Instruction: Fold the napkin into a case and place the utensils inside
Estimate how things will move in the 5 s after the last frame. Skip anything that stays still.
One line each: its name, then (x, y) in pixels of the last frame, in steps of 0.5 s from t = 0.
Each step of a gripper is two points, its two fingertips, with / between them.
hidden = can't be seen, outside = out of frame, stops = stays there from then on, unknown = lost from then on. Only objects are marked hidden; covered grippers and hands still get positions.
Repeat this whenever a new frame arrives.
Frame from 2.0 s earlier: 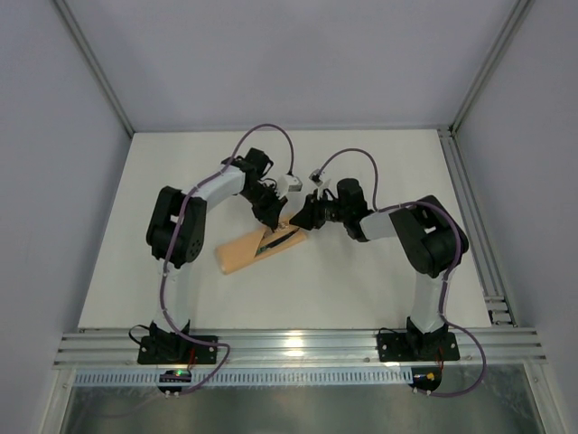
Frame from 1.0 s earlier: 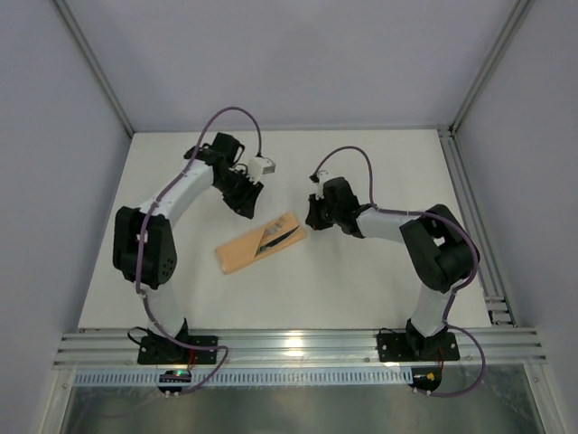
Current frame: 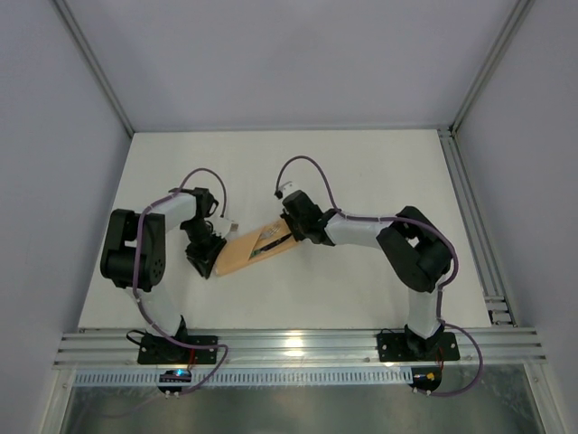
table knife: (266, 248) (263, 250) (262, 251) (264, 257) (266, 260) (266, 260) (266, 260) (266, 260) (265, 259) (263, 257) (258, 255)
silver fork: (264, 237) (261, 240) (260, 240) (262, 246) (264, 250) (264, 250) (264, 250) (264, 250) (263, 250) (261, 249) (257, 247)
robot's left gripper: (205, 275)/(208, 277) (208, 277)/(210, 278) (208, 278)/(210, 279) (205, 276)/(209, 278) (200, 268)/(206, 270) (206, 258)/(213, 259) (209, 259)/(211, 260) (209, 259)/(211, 260) (211, 260)/(213, 260) stops
robot's right gripper: (297, 229)/(297, 229) (299, 233)/(299, 233) (289, 234)/(289, 234) (280, 247)/(285, 240) (276, 248)/(276, 236) (283, 266)/(282, 254) (282, 262)/(280, 251) (283, 261)/(281, 253) (283, 258)/(282, 253) (281, 257)/(281, 254) (272, 257)/(272, 253)

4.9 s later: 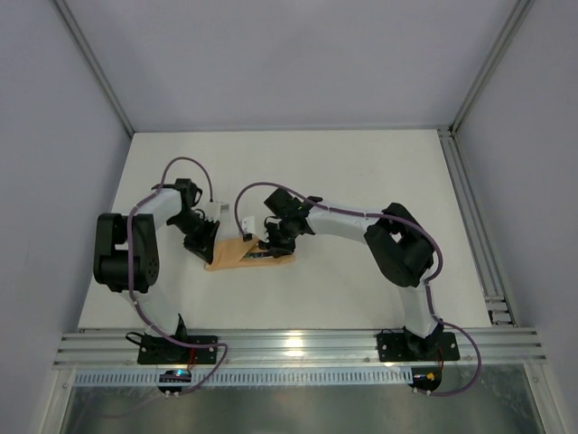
orange folded napkin: (249, 252) (247, 252) (242, 252) (236, 250) (232, 248) (232, 248) (232, 247) (231, 243) (229, 224) (223, 214) (220, 209)
table knife: (258, 255) (256, 255) (251, 254) (245, 253) (242, 250) (242, 249) (242, 248) (241, 244) (236, 222) (231, 212) (228, 207)
silver fork: (257, 247) (255, 247) (250, 246) (244, 244) (240, 241) (240, 239) (240, 238) (239, 235) (234, 216) (230, 206) (228, 202)
robot's left gripper: (213, 262)/(213, 262) (198, 256)/(206, 258) (202, 264)/(203, 264) (203, 264)/(203, 264) (200, 263)/(200, 263) (188, 259)/(194, 260) (187, 250)/(194, 251) (193, 255)/(194, 255) (194, 244)/(194, 244) (188, 219)/(189, 219) (174, 199)/(184, 201)
robot's right gripper: (274, 256)/(274, 253) (272, 257)/(272, 254) (265, 257)/(265, 254) (257, 256)/(256, 251) (253, 256)/(252, 246) (258, 226)/(264, 214) (272, 231)/(281, 226) (269, 233)/(270, 233) (261, 208)/(261, 208) (261, 187)/(268, 187) (272, 182)/(279, 180)

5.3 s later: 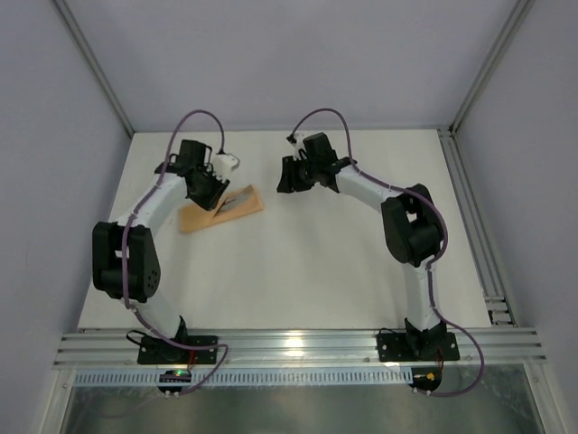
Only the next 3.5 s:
orange folded napkin: (220, 209) (220, 210) (216, 204) (192, 180) (176, 167) (169, 162) hidden (169, 162)
table knife: (228, 207) hidden hidden hidden hidden hidden hidden (176, 156)
silver fork: (228, 202) hidden hidden hidden hidden hidden hidden (176, 152)
robot's left gripper: (210, 203)/(216, 207) (224, 219)/(228, 224) (223, 212)/(224, 213) (200, 187)/(200, 187) (177, 171)/(177, 171) (176, 170)/(190, 179) (168, 216)/(195, 233) (151, 275)/(180, 293)
robot's right gripper: (278, 191)/(286, 189) (287, 207)/(295, 205) (290, 204)/(298, 202) (297, 199)/(305, 197) (304, 204)/(313, 202) (309, 198)/(318, 195) (354, 187)/(370, 186) (369, 216)/(385, 215)

